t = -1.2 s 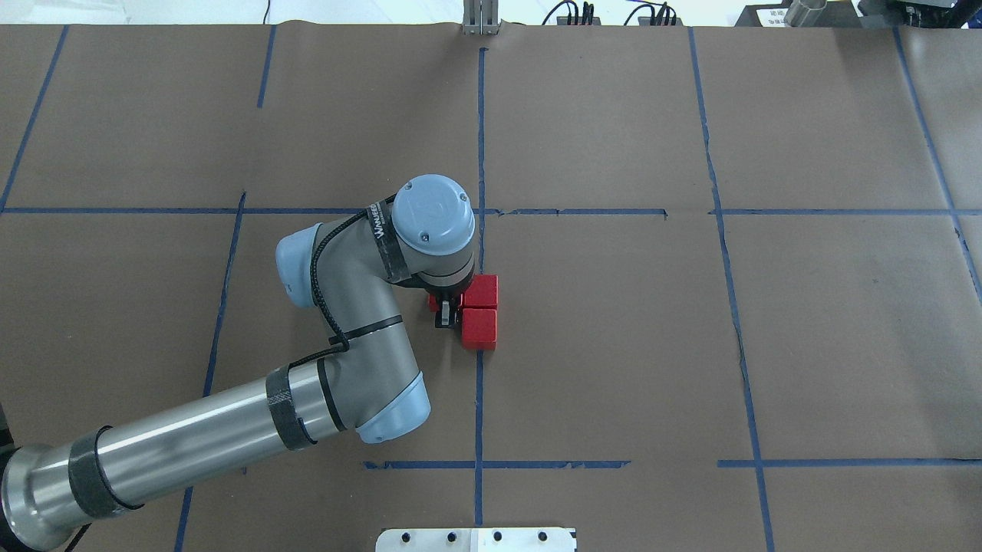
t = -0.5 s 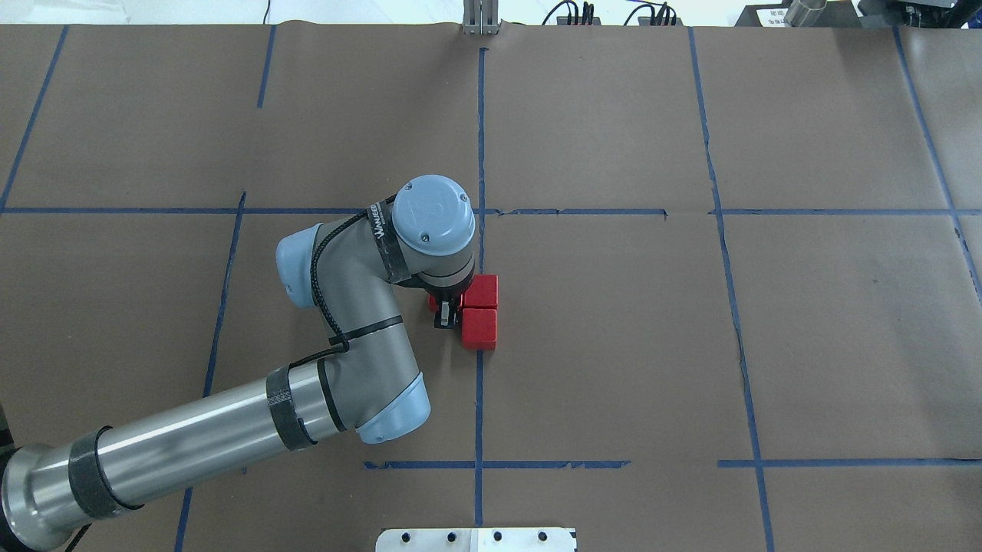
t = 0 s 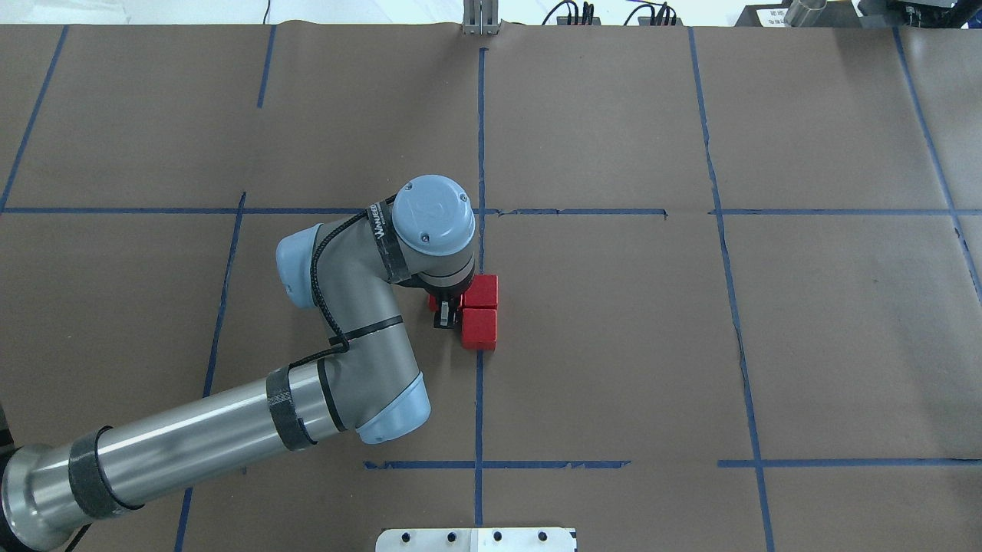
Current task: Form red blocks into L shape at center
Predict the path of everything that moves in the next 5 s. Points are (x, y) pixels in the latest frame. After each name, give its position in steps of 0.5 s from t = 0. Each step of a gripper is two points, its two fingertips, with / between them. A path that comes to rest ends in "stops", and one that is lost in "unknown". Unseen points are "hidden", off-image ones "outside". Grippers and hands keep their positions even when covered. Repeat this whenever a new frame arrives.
robot's left gripper: (452, 314)/(455, 282) (451, 322)/(457, 272) (450, 325)/(459, 271) (399, 324)/(427, 268) (272, 310)/(331, 269) (89, 274)/(163, 269) outside outside stops

